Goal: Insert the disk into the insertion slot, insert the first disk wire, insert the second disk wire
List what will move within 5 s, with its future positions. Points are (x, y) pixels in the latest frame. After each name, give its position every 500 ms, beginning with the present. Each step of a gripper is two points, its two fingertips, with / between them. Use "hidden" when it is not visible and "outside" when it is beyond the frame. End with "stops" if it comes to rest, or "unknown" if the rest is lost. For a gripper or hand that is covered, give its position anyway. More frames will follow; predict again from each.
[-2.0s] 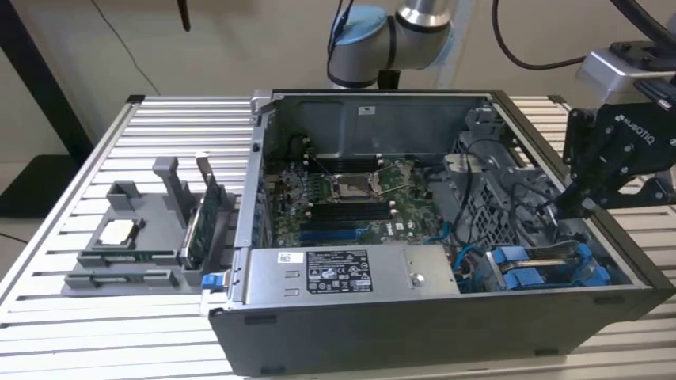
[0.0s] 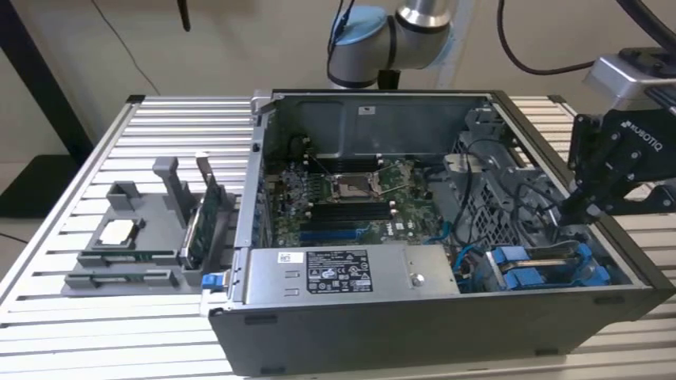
gripper: (568, 213)/(574, 219) (573, 222)/(579, 229) (577, 228)/(582, 235) (577, 228)/(582, 235) (575, 228)/(580, 235) (573, 229)/(578, 236) (571, 230)/(576, 237) (568, 232)/(573, 239) (565, 235)/(570, 242) stops

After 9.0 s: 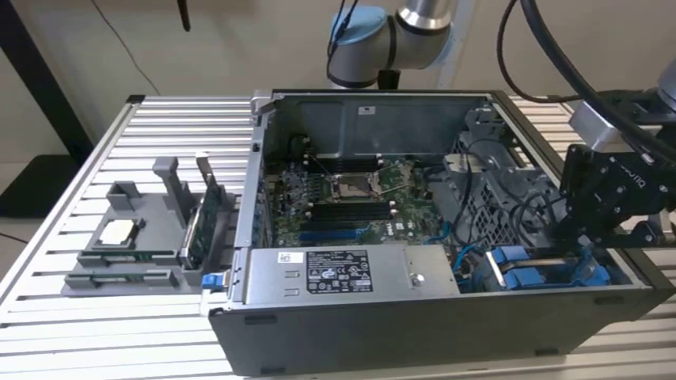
gripper: (559, 236)/(567, 248) (563, 230)/(572, 243) (567, 226)/(576, 238) (571, 222)/(580, 234) (575, 218)/(584, 230) (579, 217)/(588, 229) (582, 216)/(591, 228) stops

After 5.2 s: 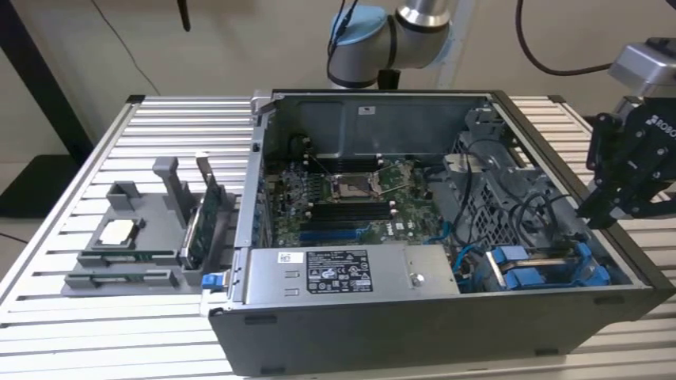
gripper: (586, 214)/(595, 225) (588, 213)/(598, 225) (591, 213)/(601, 225) (592, 213)/(602, 225) (592, 213)/(602, 225) (592, 213)/(602, 224) (593, 208)/(603, 220) (590, 203)/(600, 215) stops

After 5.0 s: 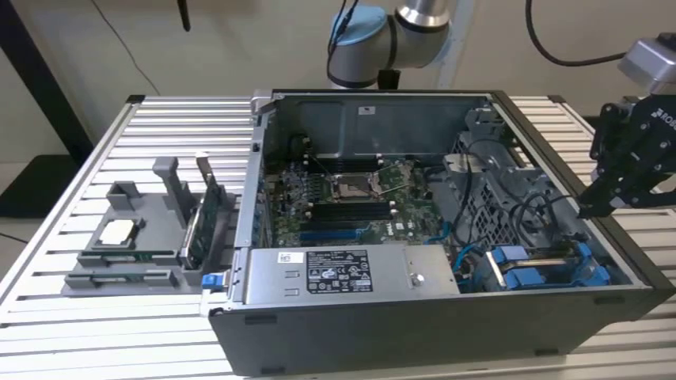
gripper: (586, 201)/(595, 213) (586, 202)/(595, 213) (585, 202)/(594, 214) (584, 201)/(592, 212) (582, 199)/(591, 210) (583, 199)/(590, 210) (585, 202)/(588, 207) stops

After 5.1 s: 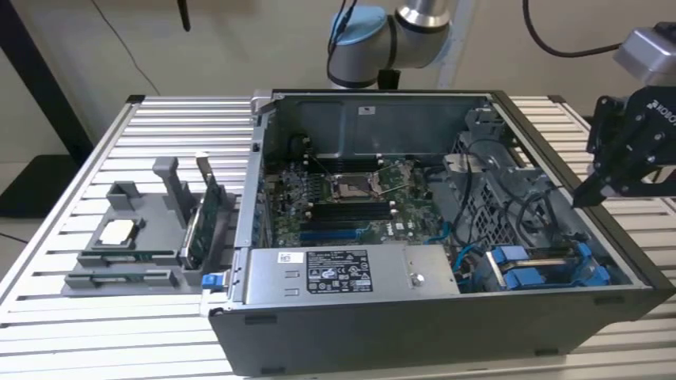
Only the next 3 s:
thin black disk data cable: (540, 194) (534, 192) (529, 190) (524, 189) (521, 191) (518, 194) (515, 196)
gripper: (582, 197)/(585, 201) (575, 195)/(578, 199) (567, 194)/(570, 198) (559, 194)/(562, 199) (554, 197)/(556, 201) (552, 202)/(555, 206) (552, 204)/(555, 208)

